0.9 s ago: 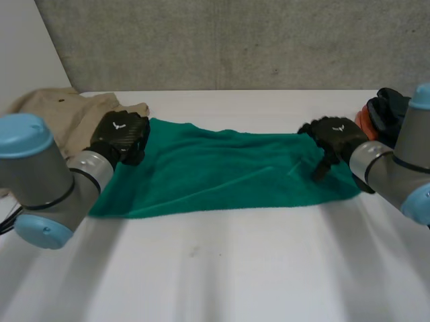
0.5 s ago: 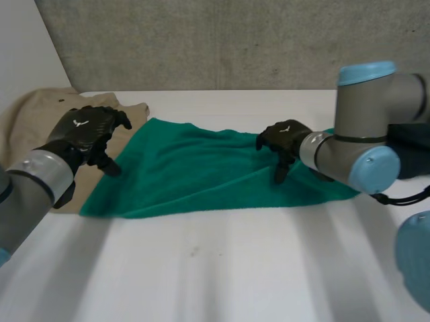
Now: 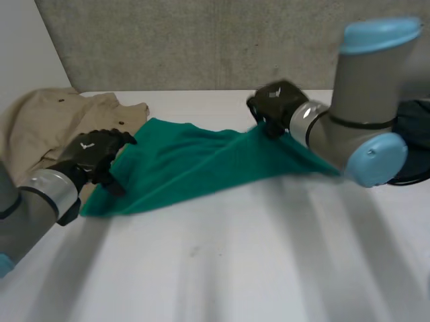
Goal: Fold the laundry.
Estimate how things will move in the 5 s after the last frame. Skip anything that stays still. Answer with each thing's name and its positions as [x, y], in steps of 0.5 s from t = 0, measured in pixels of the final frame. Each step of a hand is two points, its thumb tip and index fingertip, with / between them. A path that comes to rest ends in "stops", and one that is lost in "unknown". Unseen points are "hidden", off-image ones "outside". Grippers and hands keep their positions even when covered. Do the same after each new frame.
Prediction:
green towel: [212, 164] [216, 164] [220, 165] [225, 104] [230, 44] [226, 82] [223, 120] [219, 158] [219, 157] [219, 154] [210, 150]
left robot hand: [122, 193]/[135, 142] [120, 187]/[130, 155] [118, 181]/[124, 168] outside outside outside outside [105, 176]/[112, 163] [107, 163]/[112, 152] [112, 133]/[116, 121] [106, 128]/[109, 117]
right robot hand: [269, 135]/[260, 124] [287, 136]/[278, 122] [305, 136]/[296, 120] outside outside outside outside [311, 188]/[288, 146] [306, 172]/[271, 146] [273, 162]/[265, 154] [280, 157]/[270, 148]

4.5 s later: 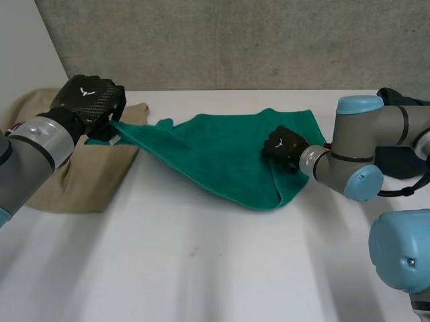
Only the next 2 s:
green towel: [219, 154] [210, 150] [202, 146] [216, 162] [232, 174]
left robot hand: [112, 133]/[116, 121] [106, 128]/[109, 117] [100, 123]/[103, 112] [87, 149]/[92, 139] [91, 152]/[96, 139]
right robot hand: [273, 162]/[265, 154] [280, 157]/[270, 148] [286, 152]/[275, 141] [336, 168]/[327, 158] [380, 167]/[367, 154]

